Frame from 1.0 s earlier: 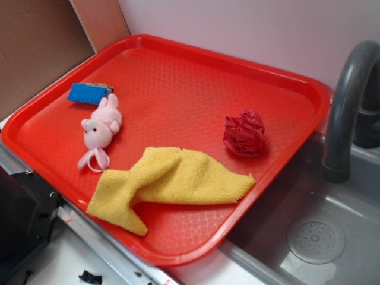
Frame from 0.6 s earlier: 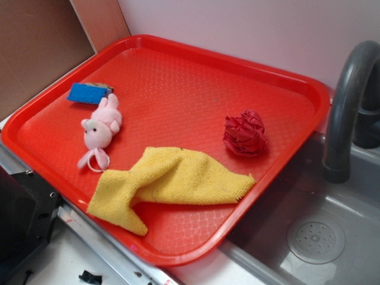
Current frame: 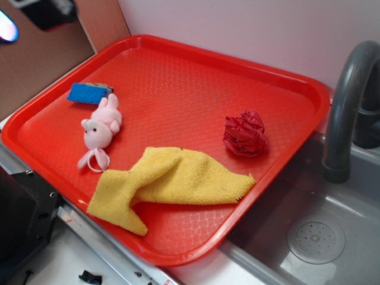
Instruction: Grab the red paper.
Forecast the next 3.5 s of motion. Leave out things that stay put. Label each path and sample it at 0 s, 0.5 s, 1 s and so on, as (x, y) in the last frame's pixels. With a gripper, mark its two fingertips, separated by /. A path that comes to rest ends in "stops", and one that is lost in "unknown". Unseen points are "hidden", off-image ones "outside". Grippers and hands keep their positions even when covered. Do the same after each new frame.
crumpled red paper ball: (245, 134) (245, 134) (245, 134) (248, 135) (250, 135) (250, 134) (213, 105) (135, 38)
robot's right gripper: (18, 36)/(65, 20) (127, 76)/(173, 38) (201, 121)/(248, 93) (231, 138)/(280, 117) (240, 137)/(278, 123) (241, 136)/(275, 123) (205, 110)/(241, 104) (132, 36)/(166, 34)

